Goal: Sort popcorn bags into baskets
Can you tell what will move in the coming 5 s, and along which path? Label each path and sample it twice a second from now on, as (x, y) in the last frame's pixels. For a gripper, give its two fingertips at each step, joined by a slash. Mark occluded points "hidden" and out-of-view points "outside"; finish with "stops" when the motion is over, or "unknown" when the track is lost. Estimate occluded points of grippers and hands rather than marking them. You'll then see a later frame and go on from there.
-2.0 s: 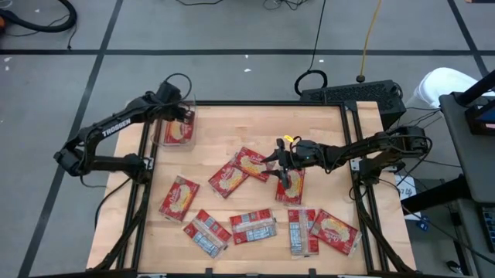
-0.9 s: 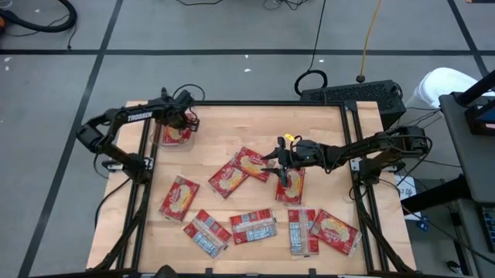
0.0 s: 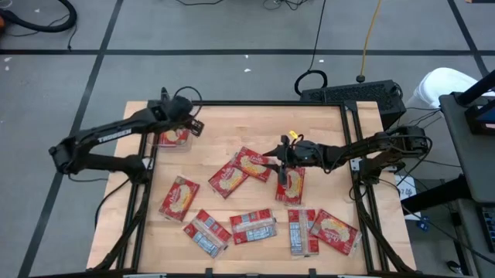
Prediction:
robot's left gripper: (193, 117)/(193, 117) (222, 136)/(223, 136) (240, 162)/(240, 162) (243, 171)/(243, 172) (242, 164)/(242, 164) (242, 163)/(243, 163) (242, 163)/(242, 163) (241, 163)/(241, 164) (241, 165)/(241, 166) (238, 162)/(238, 162) (237, 161)/(237, 162)
robot's right gripper: (261, 164)/(262, 156) (263, 173)/(266, 166) (265, 178)/(268, 171) (276, 177)/(279, 169) (273, 161)/(277, 150) (267, 163)/(271, 153) (263, 166)/(266, 159) (262, 160)/(262, 160) (267, 165)/(268, 163) (268, 168)/(270, 159) (268, 170)/(270, 158)

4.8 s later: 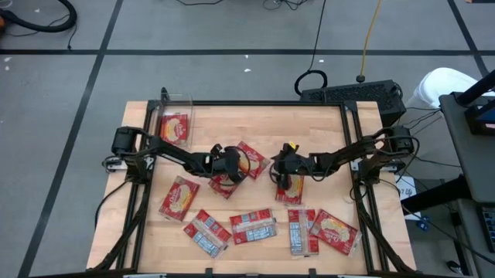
red popcorn bag: (251, 160) (251, 160) (249, 157) (246, 154) (244, 151) (244, 152) (243, 153) (243, 155) (245, 152) (249, 150) (253, 150)
robot's left gripper: (237, 161)/(237, 161) (237, 162)/(237, 162) (238, 162)/(239, 162) (242, 157)/(242, 158) (245, 169)/(248, 177) (243, 163)/(249, 177) (245, 159)/(248, 165) (245, 160)/(246, 162) (242, 153)/(243, 155) (247, 147)/(247, 149) (251, 149)/(251, 151)
robot's right gripper: (268, 171)/(270, 159) (266, 168)/(271, 157) (263, 167)/(265, 162) (259, 163)/(259, 163) (257, 154)/(257, 154) (256, 154)/(256, 154) (255, 156)/(255, 156) (257, 154)/(257, 152) (258, 156)/(260, 145) (259, 153)/(258, 141) (260, 153)/(259, 146)

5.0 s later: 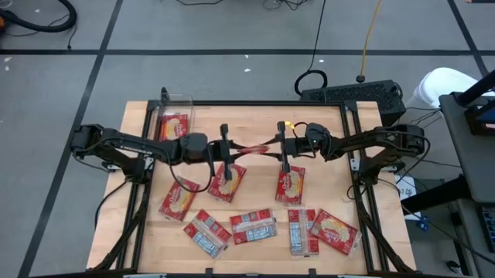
red popcorn bag: (253, 150) (253, 145) (254, 140) (255, 138) (257, 140) (257, 140) (257, 141) (256, 142) (238, 139) (216, 134) (196, 129)
robot's left gripper: (251, 149)/(251, 151) (252, 147)/(252, 148) (250, 144)/(251, 147) (244, 132)/(248, 144) (254, 136)/(255, 144) (254, 138)/(255, 143) (251, 139)/(252, 148) (251, 142)/(251, 144) (247, 143)/(247, 144) (215, 134)/(215, 135) (186, 123)/(185, 123)
robot's right gripper: (260, 153)/(259, 146) (260, 148)/(259, 143) (260, 144)/(259, 144) (261, 138)/(261, 137) (262, 140)/(262, 140) (262, 141)/(262, 140) (261, 141)/(261, 140) (261, 142)/(261, 141) (262, 141)/(262, 135) (268, 146)/(268, 139) (270, 155)/(270, 148)

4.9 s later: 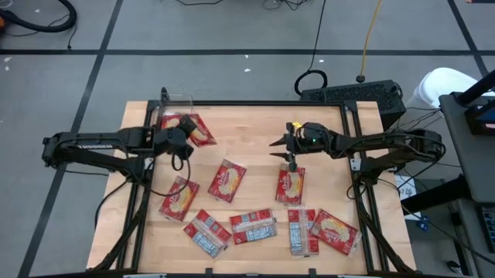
red popcorn bag: (199, 130) (187, 124) (176, 118) (175, 119) (177, 123) (178, 126) stops
robot's left gripper: (193, 127)/(192, 128) (170, 109)/(169, 110) (170, 116)/(169, 116) (170, 121)/(168, 121) (166, 123)/(158, 125) (156, 113)/(149, 117) (176, 118)/(176, 119) (220, 128)/(220, 129) (250, 145)/(250, 146) (256, 149)/(257, 150) (256, 148)/(257, 150)
robot's right gripper: (269, 153)/(269, 146) (274, 158)/(274, 151) (275, 159)/(274, 152) (275, 160)/(274, 152) (275, 160)/(274, 152) (275, 160)/(274, 152) (274, 156)/(274, 149) (274, 148)/(275, 142) (272, 156)/(273, 149) (272, 164)/(272, 157) (278, 186)/(278, 179)

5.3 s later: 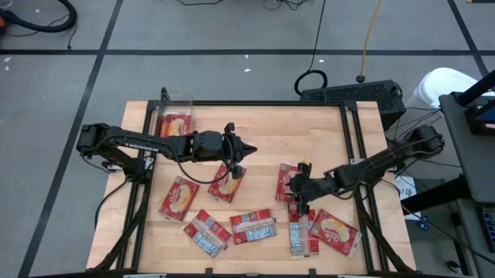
robot's right gripper: (285, 194)/(286, 186) (294, 197)/(295, 190) (298, 195)/(298, 188) (298, 190)/(298, 183) (295, 189)/(297, 182) (296, 189)/(297, 182) (295, 189)/(296, 182) (295, 189)/(296, 182) (295, 189)/(296, 182) (295, 189)/(296, 182) (291, 191)/(290, 183)

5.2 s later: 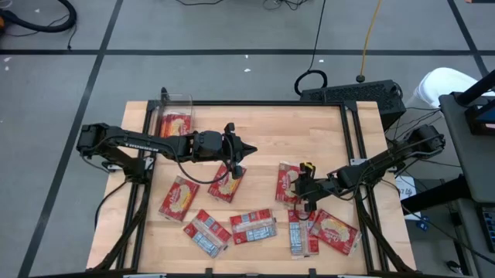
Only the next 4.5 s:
red popcorn bag: (289, 184) (289, 184) (289, 184) (289, 184) (289, 184) (289, 184) (289, 184) (288, 183) (283, 181) (280, 178)

